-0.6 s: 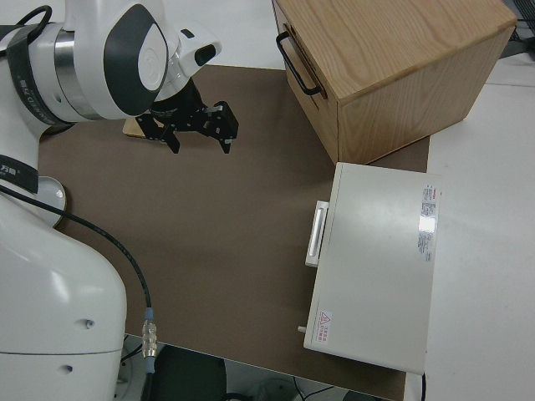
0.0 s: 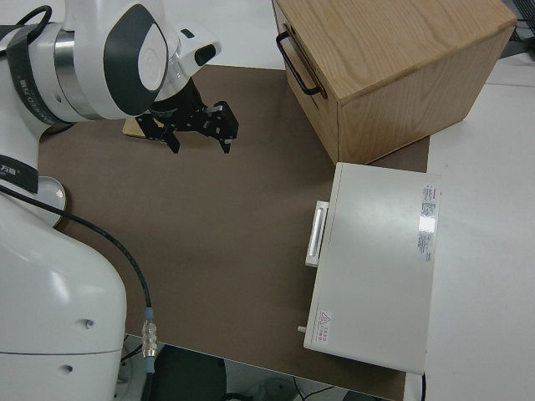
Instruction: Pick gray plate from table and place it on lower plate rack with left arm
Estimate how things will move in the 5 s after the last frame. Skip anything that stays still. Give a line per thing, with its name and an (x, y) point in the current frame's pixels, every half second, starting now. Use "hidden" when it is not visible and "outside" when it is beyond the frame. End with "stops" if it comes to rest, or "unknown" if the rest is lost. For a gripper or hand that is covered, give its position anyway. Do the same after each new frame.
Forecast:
gray plate: (38, 205) (38, 205) (38, 205) (38, 205) (38, 205) (38, 204) (38, 199) (37, 194) hidden hidden hidden

